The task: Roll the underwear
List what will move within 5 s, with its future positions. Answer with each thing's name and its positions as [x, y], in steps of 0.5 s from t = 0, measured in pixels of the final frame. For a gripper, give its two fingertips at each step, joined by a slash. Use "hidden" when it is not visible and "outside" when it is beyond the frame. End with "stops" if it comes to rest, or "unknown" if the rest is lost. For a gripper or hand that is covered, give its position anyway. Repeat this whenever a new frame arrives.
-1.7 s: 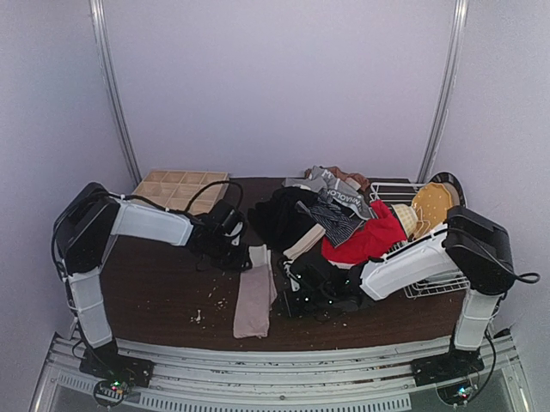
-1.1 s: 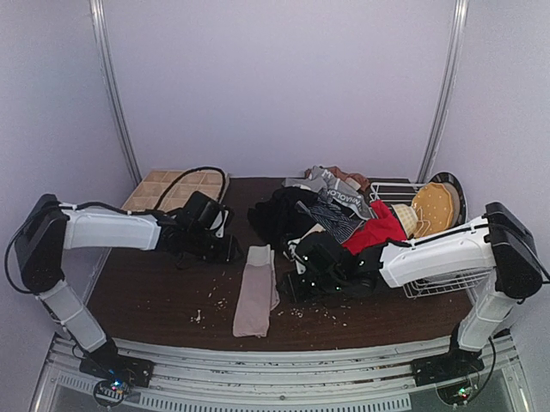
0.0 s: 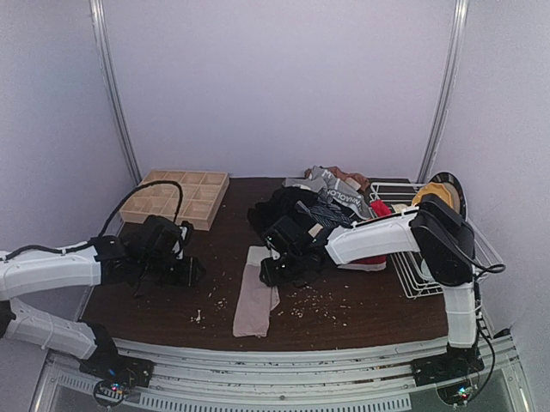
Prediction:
pink underwear with cream waistband: [255, 293] [238, 304] [229, 310] [229, 310] [229, 310] [229, 310] [229, 310] [240, 302] [253, 289] [247, 289] [248, 287]
left gripper: [201, 279]/[205, 271] [198, 281]/[202, 273] [204, 275]/[207, 268] [215, 266]/[218, 259] [220, 266]/[224, 260] [238, 269]/[241, 262] [238, 271]/[243, 265] [232, 271]/[238, 265] [216, 280]/[221, 275] [202, 277]/[206, 270] [210, 283]/[214, 276]
right gripper: [266, 285]/[260, 277] [245, 292]/[239, 287] [237, 297]/[225, 290] [235, 323]/[225, 315] [247, 331]/[241, 321] [253, 320]/[245, 310] [230, 341]/[224, 333] [248, 328]/[242, 320] [276, 298]/[270, 290] [265, 292]/[259, 284] [271, 291]/[266, 284]

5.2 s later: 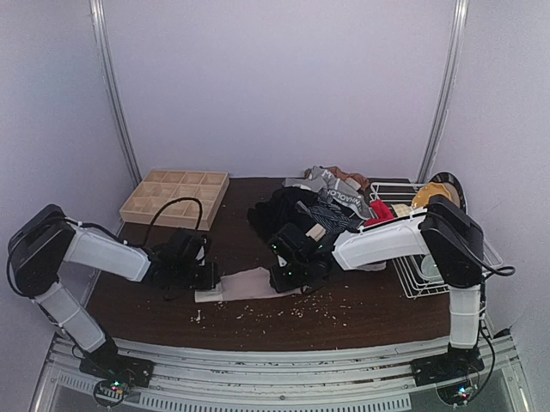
pink underwear with cream waistband: [249, 286] [243, 296] [242, 298] [244, 297] [251, 294] [257, 294] stops
left gripper: [216, 286]/[220, 280] [212, 317]/[217, 309] [203, 312]/[208, 302] [224, 315]/[230, 305] [236, 318]/[243, 308] [224, 308]/[231, 299] [181, 279]/[186, 268] [180, 285]/[184, 275] [179, 292]/[183, 282] [178, 299]/[182, 289] [180, 301]/[184, 291]
right gripper: [276, 290]/[271, 283] [267, 281]/[262, 275] [268, 266]/[261, 259] [275, 273]/[269, 267] [278, 267]/[272, 260] [277, 273]/[269, 266] [246, 343]/[233, 330] [243, 349]/[230, 336] [239, 354]/[226, 342] [235, 359]/[223, 347] [235, 352]/[224, 342]

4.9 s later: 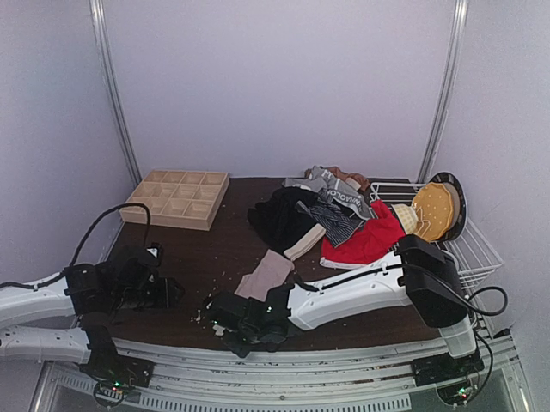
pink underwear with cream waistband: [257, 292] [257, 291] [257, 291] [257, 291] [261, 290] [263, 290] [266, 290] stops
left gripper: [180, 300]/[184, 291] [180, 301]/[185, 292] [180, 303]/[185, 293] [180, 303]/[185, 293] [183, 303]/[187, 294] [201, 310]/[206, 302] [221, 325]/[228, 316] [238, 327]/[245, 319] [245, 328]/[253, 321] [250, 326]/[257, 320] [251, 324]/[258, 318]
right gripper: [235, 353]/[224, 342] [235, 351]/[223, 341] [230, 350]/[218, 339] [232, 348]/[222, 337] [244, 337]/[236, 325] [251, 332]/[243, 327] [257, 327]/[251, 324] [260, 324]/[255, 321] [262, 324]/[257, 320] [263, 322]/[259, 319] [266, 321]/[261, 317]

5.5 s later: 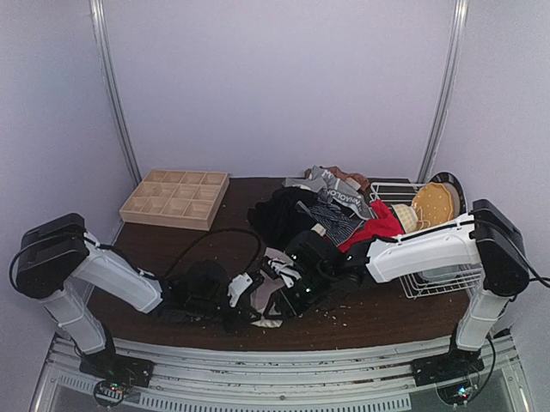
right gripper: [275, 320]/[264, 316] [283, 324]/[274, 315] [283, 325]/[272, 315] [283, 327]/[269, 316] [278, 330]/[265, 318] [276, 329]/[264, 318] [278, 331]/[268, 319] [282, 330]/[270, 320] [285, 332]/[274, 324] [285, 330]/[273, 321] [282, 325]/[270, 315]

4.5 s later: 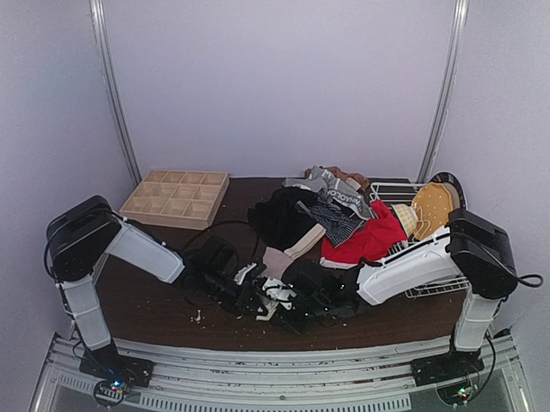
pink underwear with cream waistband: [272, 285] [272, 285] [271, 294] [268, 300] [270, 298] [270, 298] [271, 298] stops
left gripper: [260, 315]/[268, 312] [253, 318]/[260, 314] [230, 318]/[238, 313] [219, 332]/[231, 320] [224, 347]/[243, 335] [227, 346]/[249, 333] [230, 341]/[254, 326] [233, 337]/[258, 323] [242, 331]/[259, 321] [253, 326]/[264, 320] [257, 325]/[266, 320]
right gripper: [284, 330]/[272, 320] [282, 324]/[270, 314] [275, 332]/[264, 326] [265, 334]/[257, 330] [264, 329]/[259, 326] [265, 329]/[260, 325] [265, 329]/[260, 325] [269, 325]/[263, 321] [278, 327]/[271, 322] [288, 335]/[279, 328] [289, 338]/[278, 329]

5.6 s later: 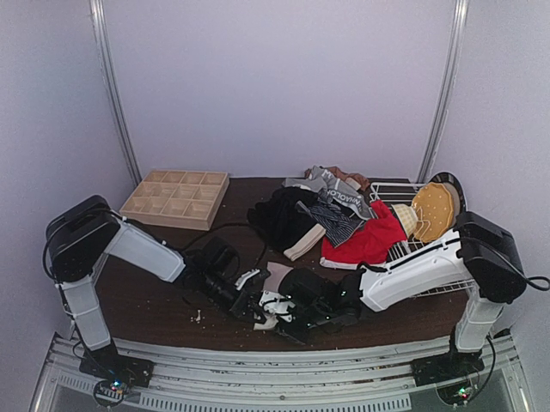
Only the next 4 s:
pink underwear with cream waistband: [274, 296] [273, 298] [275, 308] stops
left gripper: [258, 324]/[266, 319] [252, 326]/[261, 320] [234, 336]/[251, 327] [244, 342]/[261, 329] [259, 342]/[263, 323] [262, 340]/[265, 325] [263, 338]/[267, 329] [263, 335]/[269, 331] [264, 333]/[271, 329]

